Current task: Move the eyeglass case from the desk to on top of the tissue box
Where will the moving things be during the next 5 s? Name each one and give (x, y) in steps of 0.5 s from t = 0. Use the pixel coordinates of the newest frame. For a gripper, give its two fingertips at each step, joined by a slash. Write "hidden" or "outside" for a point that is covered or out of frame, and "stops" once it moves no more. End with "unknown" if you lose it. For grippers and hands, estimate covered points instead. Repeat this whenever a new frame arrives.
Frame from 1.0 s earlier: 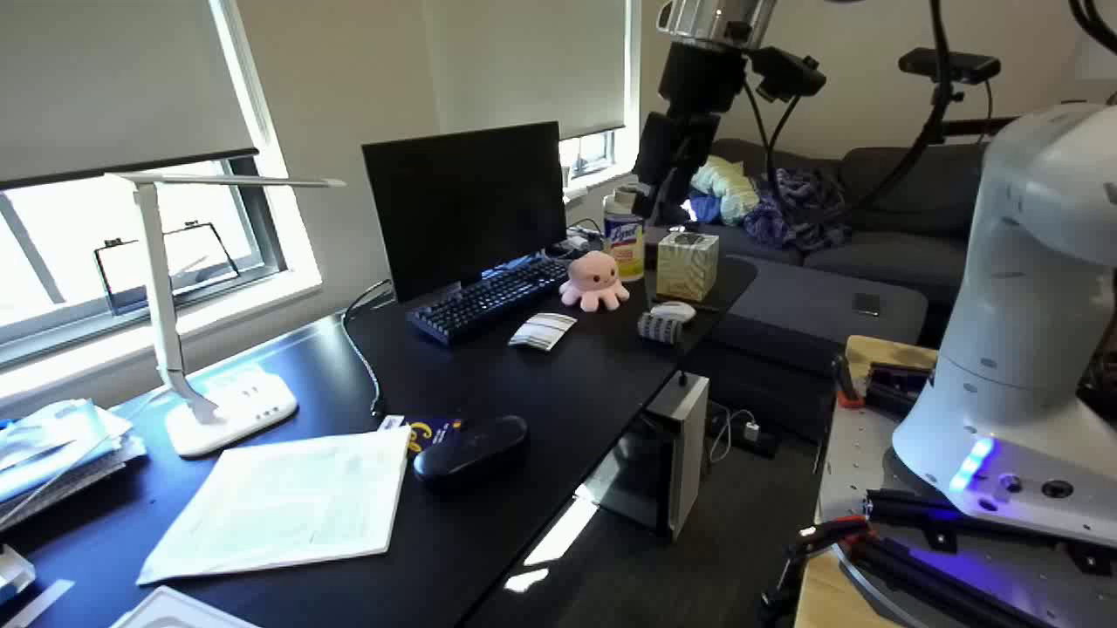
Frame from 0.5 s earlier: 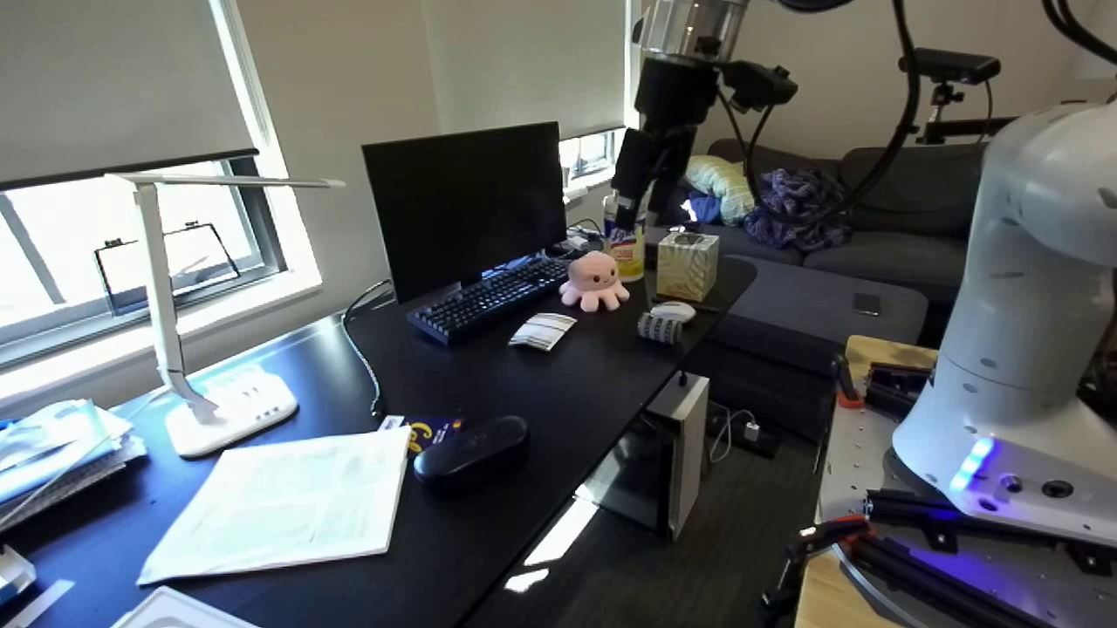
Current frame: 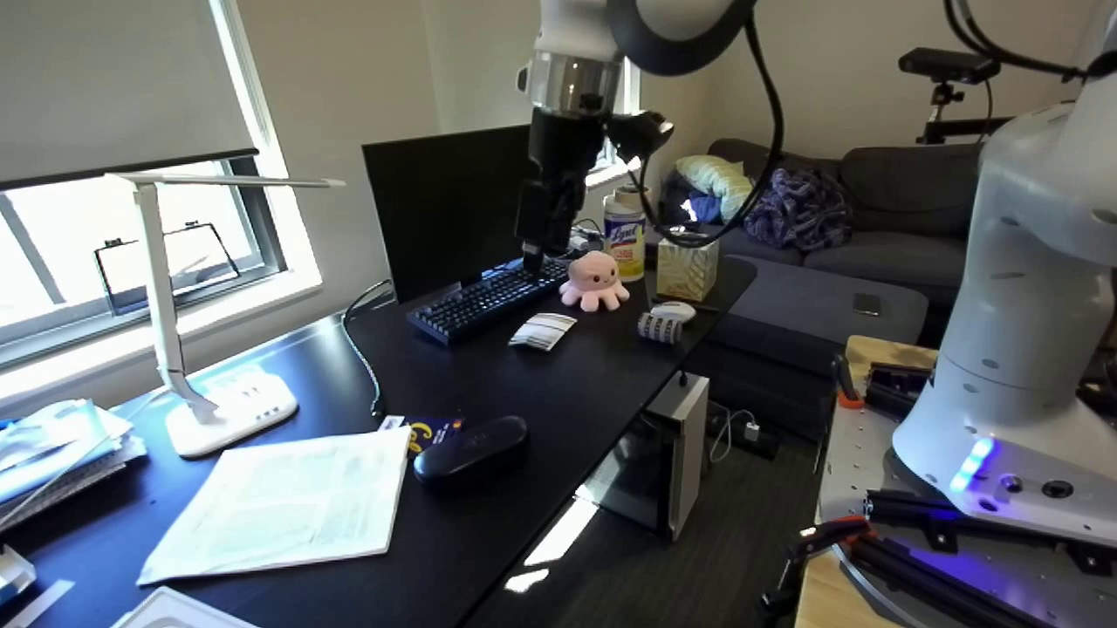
black eyeglass case: (471, 450) (471, 450) (471, 450) (471, 450) (471, 450) (471, 450) (469, 448) (479, 432) (529, 375) (599, 304) (659, 238)
gripper: (561, 246)/(534, 269) (509, 320)/(500, 360) (503, 331)/(495, 371) (482, 398)/(474, 441) (464, 418)/(459, 461) (467, 434)/(475, 474) (465, 439)/(476, 467) (470, 427)/(475, 454) (525, 370)/(518, 390) (597, 297)/(580, 309) (670, 222)/(647, 227)

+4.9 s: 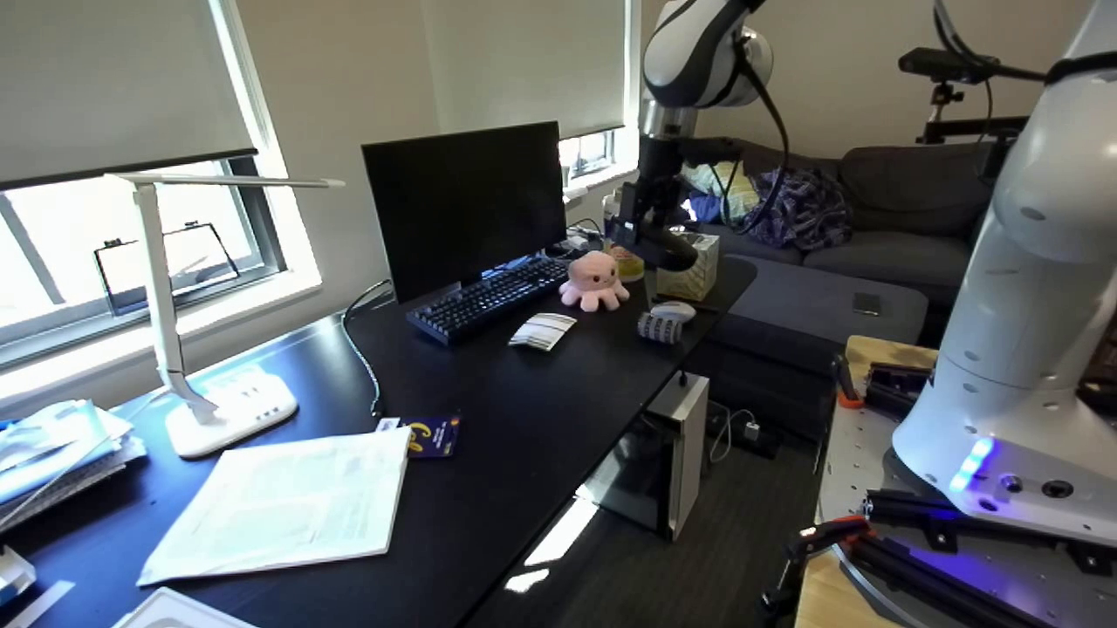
black eyeglass case: (654, 244) (672, 223) (673, 216) (697, 203) (704, 212) (700, 219) (695, 226) stops
gripper: (654, 237)/(632, 244) (674, 219)/(650, 223) (679, 206)/(656, 214) (699, 195)/(679, 205) (704, 204)/(691, 216) (700, 215)/(692, 225) (695, 222)/(687, 231) (694, 209)/(684, 221) (696, 180)/(679, 188) (681, 164)/(661, 171) (624, 191)/(603, 209)

